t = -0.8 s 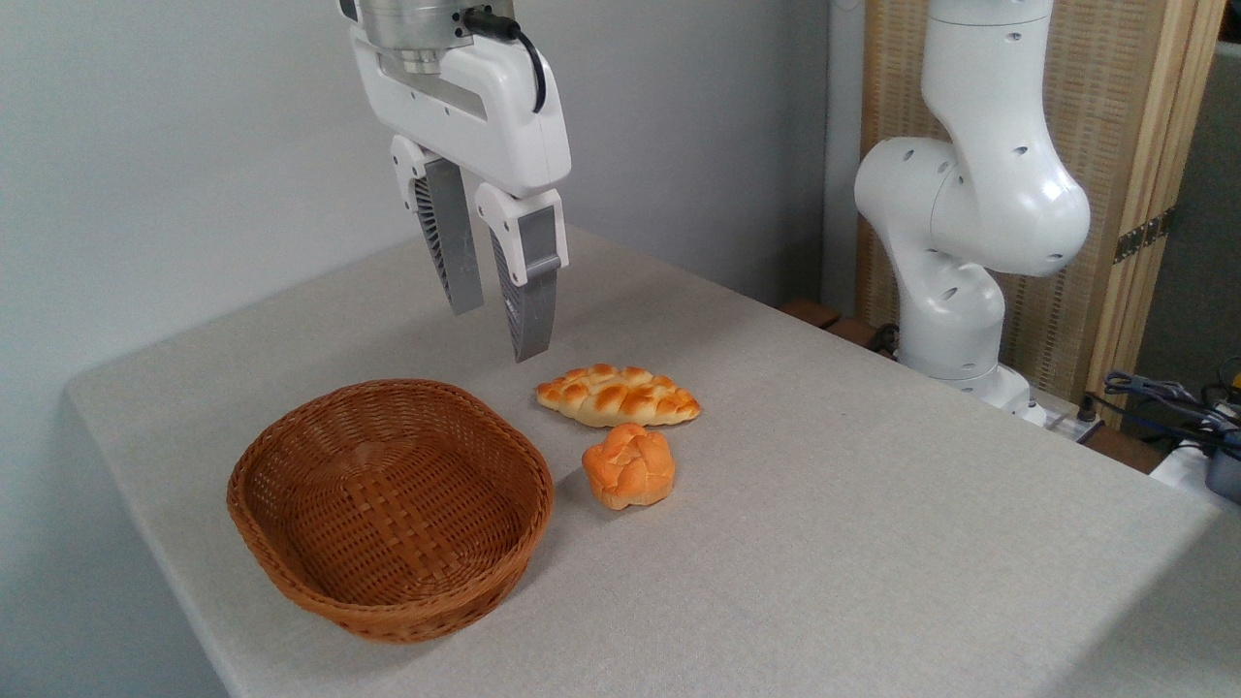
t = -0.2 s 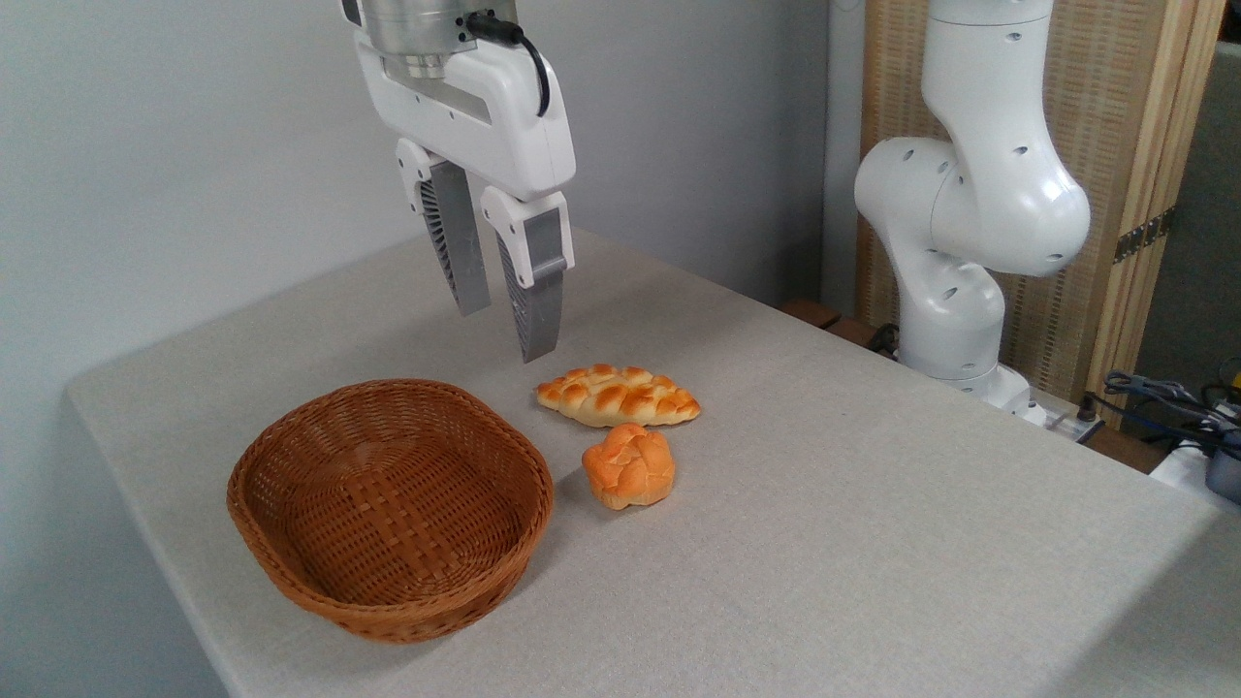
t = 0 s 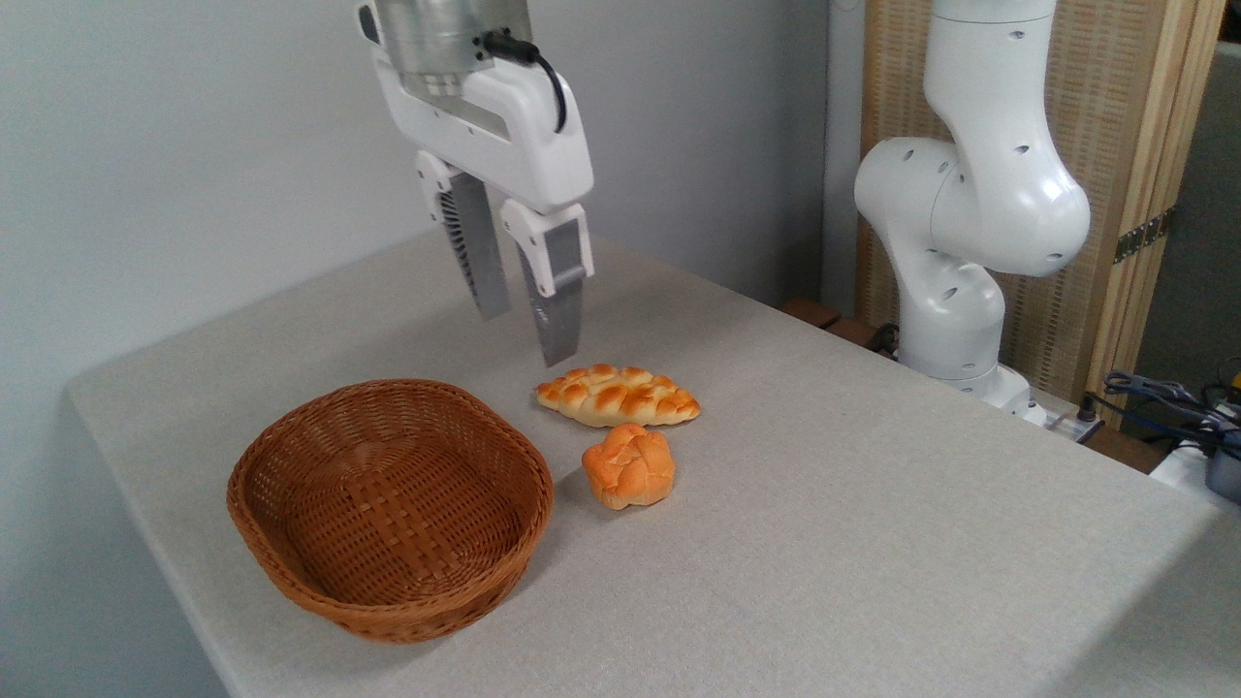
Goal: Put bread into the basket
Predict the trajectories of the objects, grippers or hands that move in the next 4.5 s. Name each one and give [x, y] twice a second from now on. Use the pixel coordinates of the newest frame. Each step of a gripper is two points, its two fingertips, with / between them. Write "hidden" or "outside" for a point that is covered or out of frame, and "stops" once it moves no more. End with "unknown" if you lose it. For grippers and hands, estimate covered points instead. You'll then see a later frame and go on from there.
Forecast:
round orange bread roll: [628, 467] [628, 467] [628, 467] [633, 469] [637, 471] [622, 440] [494, 456] [444, 487] [424, 516] [419, 533]
robot gripper: [496, 316]/[560, 361] [582, 363]/[642, 411] [609, 436]/[661, 485] [620, 448]/[660, 482] [632, 459]/[659, 479] [615, 429]/[638, 446] [491, 441]/[510, 458] [443, 473]/[461, 491] [422, 488]/[444, 516] [411, 440]/[454, 502]

